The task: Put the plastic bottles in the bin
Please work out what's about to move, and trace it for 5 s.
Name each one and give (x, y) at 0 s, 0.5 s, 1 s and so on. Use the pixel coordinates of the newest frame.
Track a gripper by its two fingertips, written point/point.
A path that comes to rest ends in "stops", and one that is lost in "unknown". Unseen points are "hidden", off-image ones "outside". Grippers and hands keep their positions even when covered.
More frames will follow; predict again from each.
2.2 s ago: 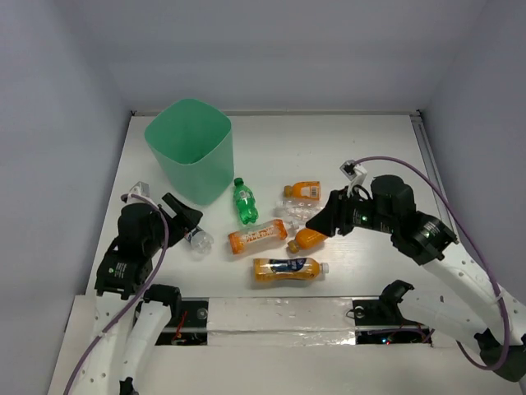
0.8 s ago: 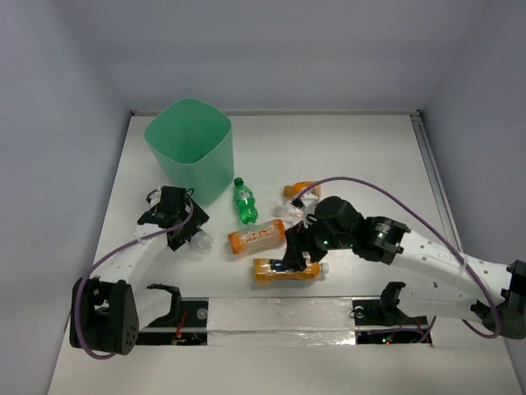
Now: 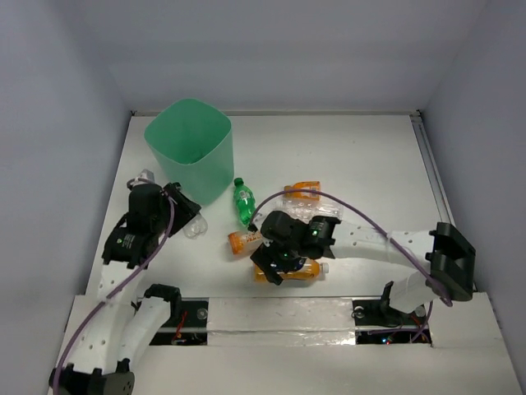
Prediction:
small clear bottle with dark cap: (187, 216) (174, 148) hidden hidden hidden hidden hidden hidden hidden hidden hidden
tall orange bottle with dark blue label: (288, 269) (289, 277) (283, 268) (262, 201) (232, 116) (205, 120) (189, 160) stops
tall bottle with orange and white label: (261, 235) (261, 235) (261, 235) (261, 235) (261, 235) (261, 235) (261, 235) (261, 235) (262, 236) (265, 242) (268, 244)
left gripper: (201, 207)/(179, 186) (189, 145)/(154, 115) (196, 119)/(168, 82) (200, 146)/(172, 118) (204, 192)/(169, 174) (226, 212)/(197, 189) (256, 227)/(247, 198) (271, 240)/(283, 211) (274, 247)/(293, 219) (274, 246)/(289, 219) (272, 255)/(288, 229)
right gripper: (252, 257)/(278, 283) (244, 263)/(271, 287) (241, 246)/(265, 274) (233, 176)/(254, 204) (219, 94)/(240, 116) (205, 87)/(226, 108) (226, 111)/(240, 128) (300, 196)/(322, 215) (312, 222)/(333, 239) (306, 230)/(322, 241) (305, 233)/(320, 244)

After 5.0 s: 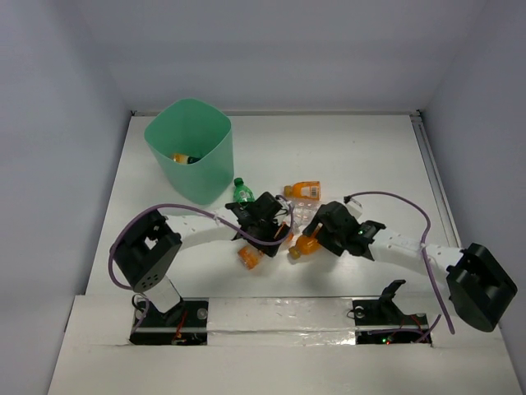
tall bottle with orange and white label: (268, 244) (255, 187) (224, 122) (193, 140) (205, 150) (208, 150) stops
small orange juice bottle: (309, 242) (309, 239) (300, 214) (266, 149) (219, 116) (194, 148) (188, 161) stops
green soda bottle: (245, 202) (245, 202) (245, 202) (245, 202) (245, 202) (245, 202) (245, 202) (246, 201) (252, 194) (219, 136) (192, 124)
left gripper: (272, 255)/(288, 229) (263, 198)/(264, 170) (236, 124)/(219, 92) (194, 118)/(171, 88) (194, 152)/(164, 135) (237, 199)/(218, 172) (259, 203)/(249, 172) (260, 202)/(254, 177) (262, 200)/(253, 173) (232, 144)/(211, 115) (207, 116)/(186, 83)
right gripper: (305, 233)/(320, 244) (305, 229)/(322, 241) (295, 205)/(317, 218) (259, 139)/(286, 155) (210, 97)/(236, 114) (236, 117)/(258, 135) (292, 174)/(312, 190) (311, 210)/(331, 215) (308, 210)/(324, 206) (304, 222)/(323, 214) (300, 233)/(320, 225)

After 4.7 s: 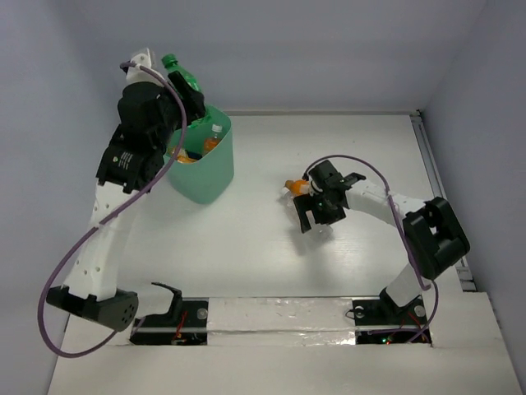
green soda bottle: (187, 91) (196, 153) (196, 151) (196, 152) (196, 152) (196, 152) (196, 152) (196, 152) hidden (196, 152) (196, 152)
large clear bottle with white cap: (307, 214) (299, 209) (255, 110) (210, 126) (185, 137) stops
small orange bottle with barcode label: (304, 188) (306, 189) (306, 189) (306, 189) (306, 189) (306, 189) (306, 189) (310, 187) (289, 130) (182, 80) (205, 127)
left gripper: (203, 99)/(176, 72) (210, 130)/(195, 93) (186, 122)/(158, 101) (188, 118)/(153, 98) (196, 116)/(155, 97) (278, 156)/(261, 127) (303, 173)/(274, 177) (321, 179)/(290, 195) (297, 128)/(264, 119) (189, 83)/(148, 65) (209, 122)/(190, 85)
right gripper: (304, 231)/(324, 222) (297, 234)/(316, 228) (246, 149)/(272, 155) (213, 141)/(235, 145) (202, 126)/(218, 137) (322, 156)/(334, 173) (329, 194)/(344, 213) (328, 217)/(347, 236) (328, 207)/(347, 227) (327, 197)/(346, 215) (312, 192)/(332, 208)

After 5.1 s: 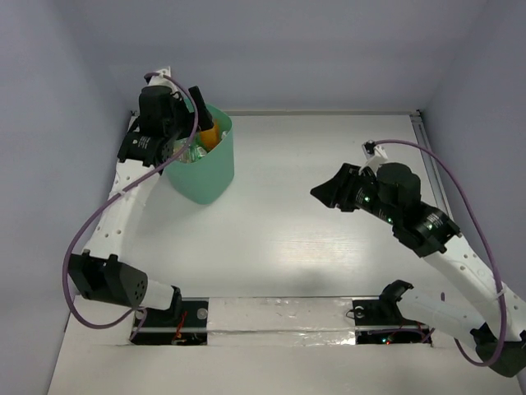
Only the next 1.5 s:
left gripper: (211, 127)/(195, 87) (202, 117)/(161, 99) (201, 134)/(152, 119) (200, 144)/(146, 132)
right gripper: (311, 192)/(330, 207) (343, 170)/(365, 197) (375, 170)/(390, 203) (394, 170)/(404, 207)

